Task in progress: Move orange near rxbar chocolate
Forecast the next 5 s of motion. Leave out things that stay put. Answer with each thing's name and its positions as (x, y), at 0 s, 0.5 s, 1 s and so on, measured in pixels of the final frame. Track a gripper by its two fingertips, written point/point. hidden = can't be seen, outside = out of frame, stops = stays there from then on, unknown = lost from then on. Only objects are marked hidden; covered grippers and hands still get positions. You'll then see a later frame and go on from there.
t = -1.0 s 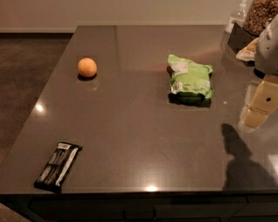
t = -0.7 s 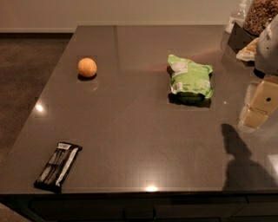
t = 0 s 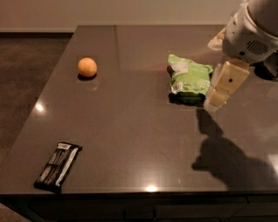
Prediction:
robot gripper: (210, 108)/(209, 46) (182, 96)/(190, 44) (155, 85)/(171, 43) (130, 78)/(152, 43) (109, 81)/(132, 47) (95, 81)/(117, 49) (85, 81)/(107, 50) (78, 80)/(100, 51) (75, 82)/(95, 53) (77, 81)/(92, 57) (82, 77)/(93, 59)

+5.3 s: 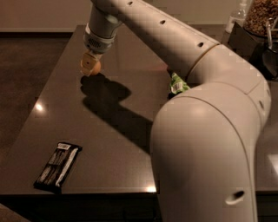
orange: (91, 66) (99, 73) (108, 81) (113, 94) (116, 98) (106, 113) (99, 125) (95, 135) (96, 139) stops
robot gripper: (86, 75)/(93, 60) (96, 83)/(100, 66) (106, 92)/(107, 73) (115, 107)/(110, 84) (118, 111)/(112, 88) (110, 127)/(102, 102) (104, 141)/(93, 114) (100, 151)/(89, 123) (101, 155)/(90, 127) stops

